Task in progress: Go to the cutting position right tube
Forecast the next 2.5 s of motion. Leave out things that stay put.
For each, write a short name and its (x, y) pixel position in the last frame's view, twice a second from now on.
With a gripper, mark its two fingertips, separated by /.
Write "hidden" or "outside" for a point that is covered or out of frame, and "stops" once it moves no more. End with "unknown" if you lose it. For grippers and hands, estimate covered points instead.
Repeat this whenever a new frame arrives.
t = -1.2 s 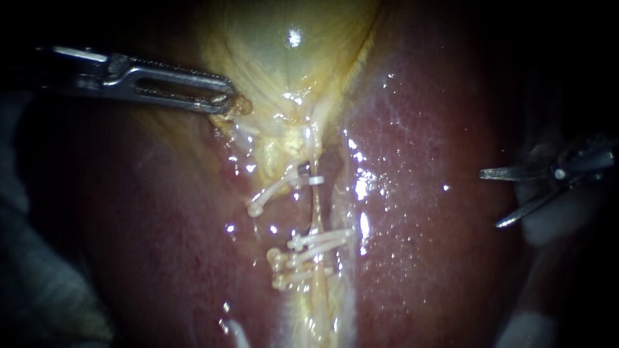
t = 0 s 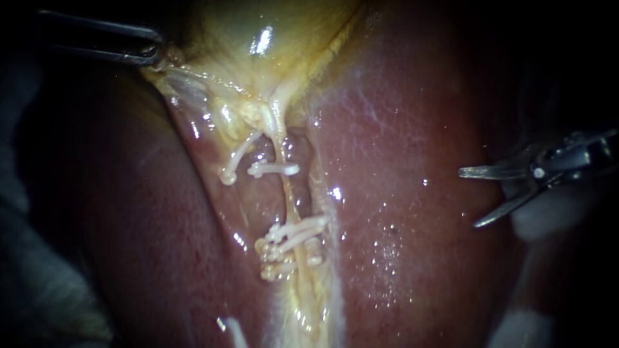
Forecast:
right gripper: (459, 172)/(474, 225) (389, 175)/(400, 225) (318, 176)/(325, 221) (296, 188)/(283, 228) (257, 194)/(262, 235) (235, 199)/(245, 240)

